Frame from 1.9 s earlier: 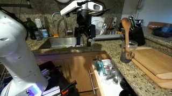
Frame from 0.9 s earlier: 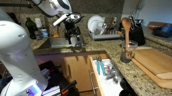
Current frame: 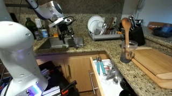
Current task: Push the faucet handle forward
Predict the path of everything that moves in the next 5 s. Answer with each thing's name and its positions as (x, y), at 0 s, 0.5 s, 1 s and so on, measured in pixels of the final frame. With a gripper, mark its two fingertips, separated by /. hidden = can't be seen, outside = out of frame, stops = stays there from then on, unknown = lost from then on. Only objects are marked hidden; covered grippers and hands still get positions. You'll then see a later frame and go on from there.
gripper: (73, 40)/(65, 43) (66, 34)/(58, 38) (67, 33)/(59, 36) (69, 25)/(62, 27) (69, 25)/(62, 27) (72, 28)/(65, 28) (73, 28)/(66, 28) (72, 27)/(66, 27) (73, 26)/(67, 27) stops

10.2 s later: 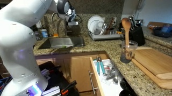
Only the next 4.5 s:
gripper: (73, 26)/(68, 26) (73, 26)/(70, 26) (72, 26)/(71, 27) (72, 27)/(71, 27) (73, 26)/(72, 26) (83, 23)/(82, 23) (84, 22)/(82, 23) (84, 22)/(82, 23) (84, 26)/(79, 27) (84, 26)/(79, 27)

